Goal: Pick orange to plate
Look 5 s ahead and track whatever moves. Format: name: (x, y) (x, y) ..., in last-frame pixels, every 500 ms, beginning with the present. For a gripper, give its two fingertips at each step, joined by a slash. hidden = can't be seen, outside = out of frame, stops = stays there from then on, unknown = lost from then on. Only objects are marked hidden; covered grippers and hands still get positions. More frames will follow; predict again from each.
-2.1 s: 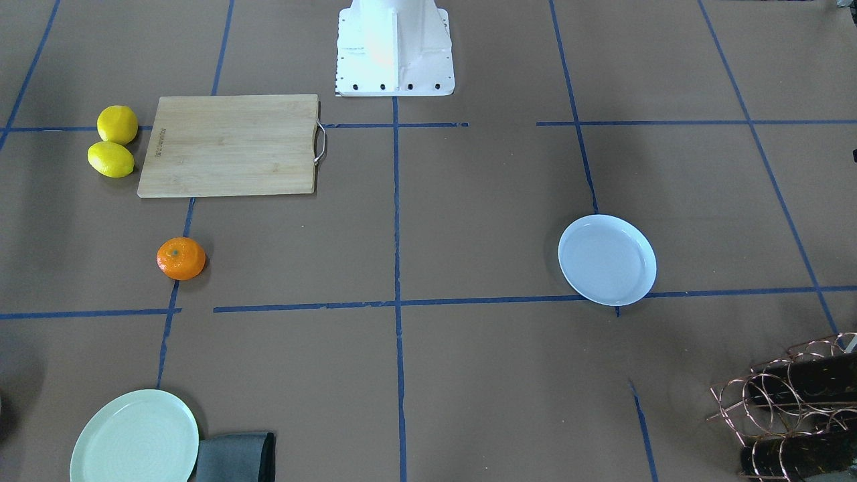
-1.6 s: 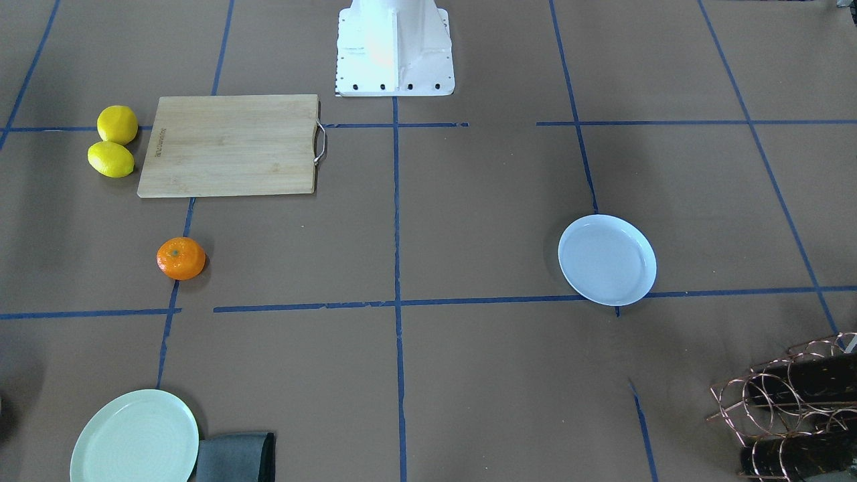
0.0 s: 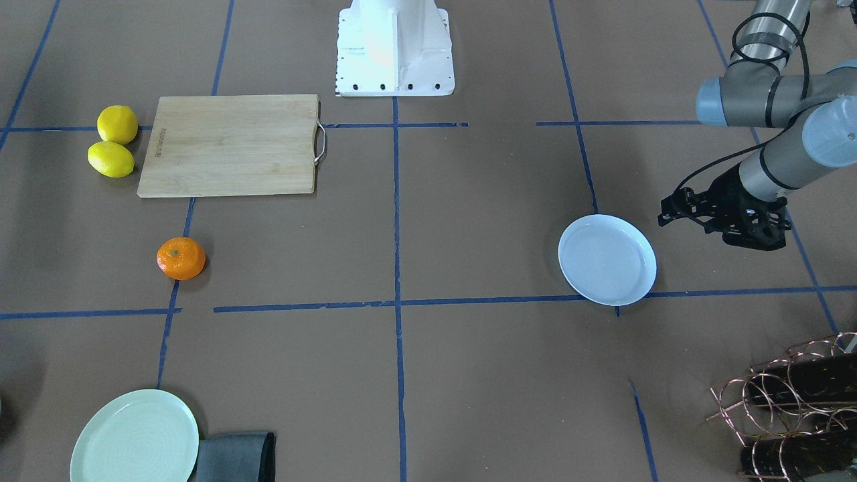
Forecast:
pale blue plate: (607, 260) (607, 260) (605, 256) (599, 245) (550, 239) (471, 235) (445, 232) (413, 232) (392, 232) stops
robot's left gripper: (703, 231)/(660, 224) (675, 243)/(633, 237) (661, 247)/(621, 242) (641, 247)/(633, 246) (613, 256)/(611, 255) (519, 238)/(518, 238) (451, 222)/(450, 222) (437, 229)/(436, 229) (445, 227)/(420, 224) (471, 216)/(438, 210) (485, 214)/(453, 208)
robot's right gripper: outside outside outside outside outside outside outside outside outside (49, 168)/(0, 190) (139, 207)/(86, 218)

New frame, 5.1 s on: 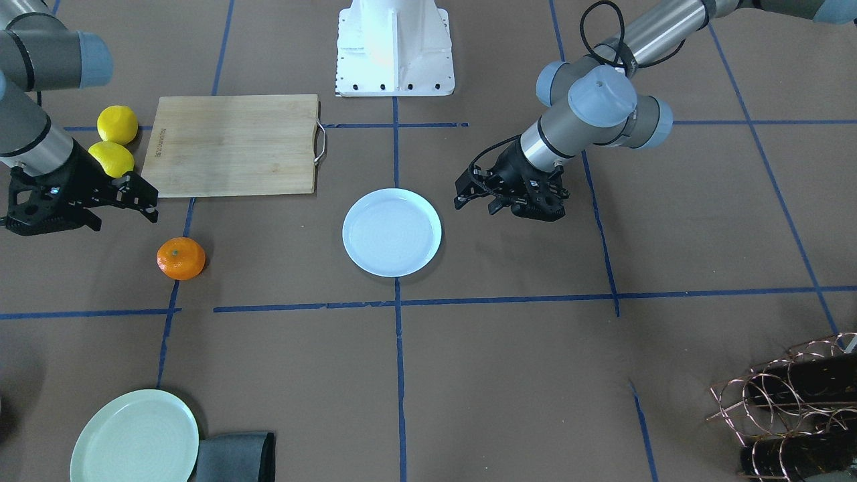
orange: (181, 258) (181, 258) (181, 258) (183, 257) (187, 255) (190, 253) (237, 242) (312, 227) (371, 220) (381, 226) (389, 231)
robot's right gripper: (151, 215)/(99, 224) (182, 239)/(131, 244) (200, 244)/(149, 249) (204, 248)/(153, 254) (208, 259)/(158, 264) (209, 264)/(169, 267) (257, 248)/(219, 247) (354, 231)/(319, 222) (394, 228)/(361, 217) (401, 239)/(368, 227) (404, 244)/(372, 232)

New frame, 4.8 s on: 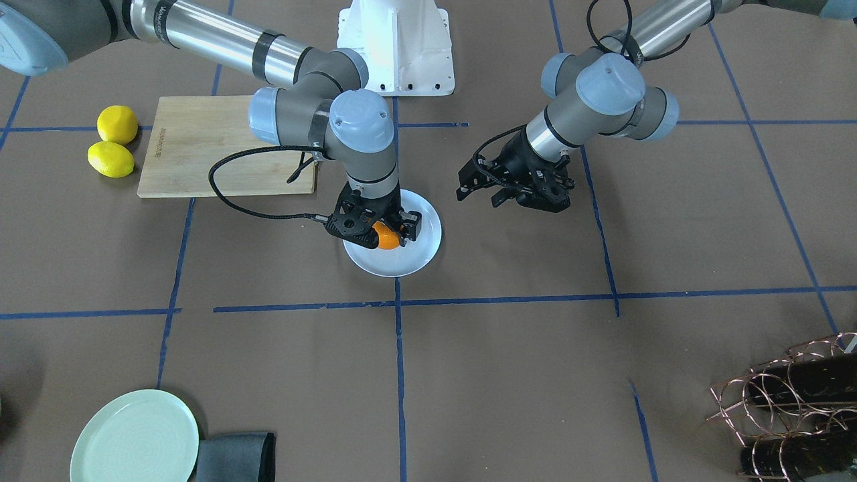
robot's left gripper: (490, 206)/(457, 199) (490, 205)/(457, 199) (488, 205)/(455, 199) (486, 205)/(453, 198) (550, 220)/(515, 210) (685, 237)/(646, 222) outside/(816, 216) outside outside outside/(849, 171) outside
robot's right gripper: (403, 243)/(371, 231) (409, 244)/(371, 231) (397, 227)/(354, 215) (289, 205)/(246, 194) (136, 209)/(87, 205) outside outside outside outside stops

